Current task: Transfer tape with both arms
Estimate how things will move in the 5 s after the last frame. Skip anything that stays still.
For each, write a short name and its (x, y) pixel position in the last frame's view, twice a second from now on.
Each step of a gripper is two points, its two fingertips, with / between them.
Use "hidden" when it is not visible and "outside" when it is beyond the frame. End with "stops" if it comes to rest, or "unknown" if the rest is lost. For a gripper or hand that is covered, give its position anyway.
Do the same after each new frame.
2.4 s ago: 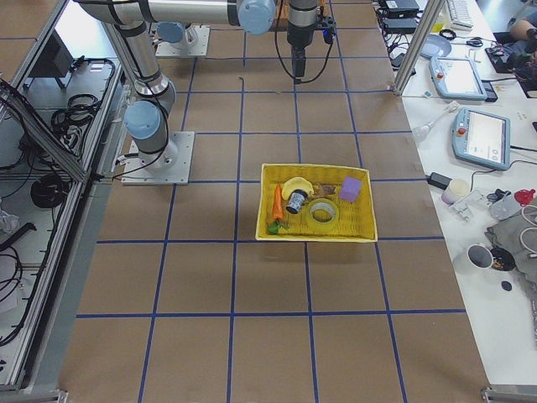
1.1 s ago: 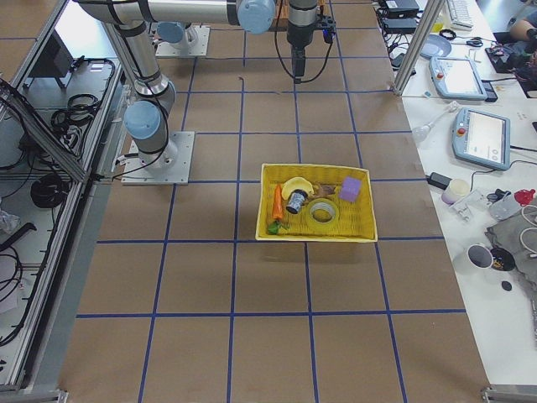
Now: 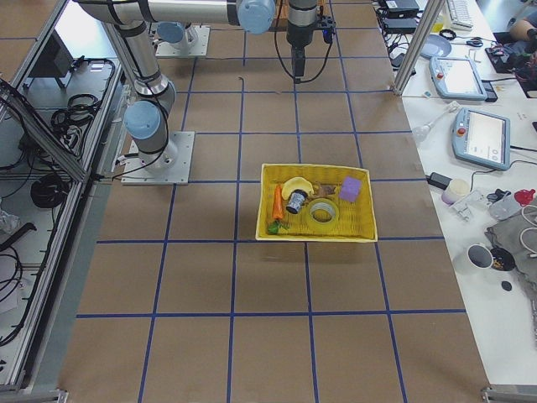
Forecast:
robot's right gripper: (295, 66)/(297, 83) (295, 66)/(297, 83) (295, 66)/(297, 83) (295, 66)/(297, 83) (297, 65)/(299, 82) (309, 66)/(311, 84) (323, 122)/(326, 142) (313, 174)/(322, 194) (310, 190)/(323, 209) (311, 197)/(324, 211) (315, 203)/(319, 207)

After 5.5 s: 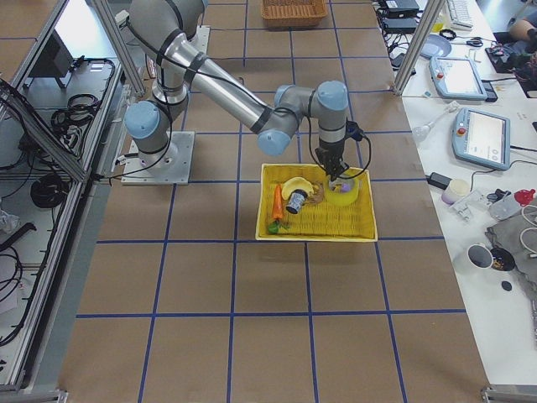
yellow tape roll: (341, 191) (351, 136) (326, 103) (295, 88) (265, 88) (258, 88) stops
robot's left gripper: outside outside outside outside outside outside outside outside/(289, 8) (272, 34)/(271, 46) (266, 59)/(265, 71) (260, 69)/(260, 81)
robot's right gripper: (329, 178)/(333, 181) (343, 123)/(347, 126) (321, 86)/(322, 89) (283, 71)/(283, 74) (261, 77)/(261, 79) (261, 76)/(261, 82) (282, 77)/(284, 90) (297, 69)/(301, 84) (305, 46)/(310, 61) stops

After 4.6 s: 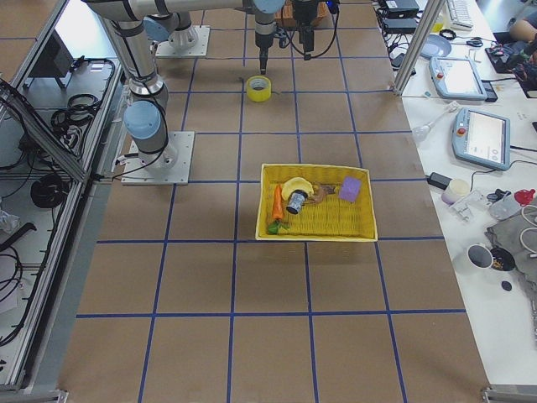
yellow tape roll: (258, 88) (258, 88) (259, 88) (259, 86) (271, 57) (283, 25) (291, 6) (290, 7) stops
robot's left gripper: (265, 62)/(264, 74) (259, 71)/(258, 83) (257, 78)/(257, 84) (262, 76)/(262, 79) (279, 52)/(279, 54) (290, 13)/(291, 15) outside outside outside (296, 1)/(296, 3) outside

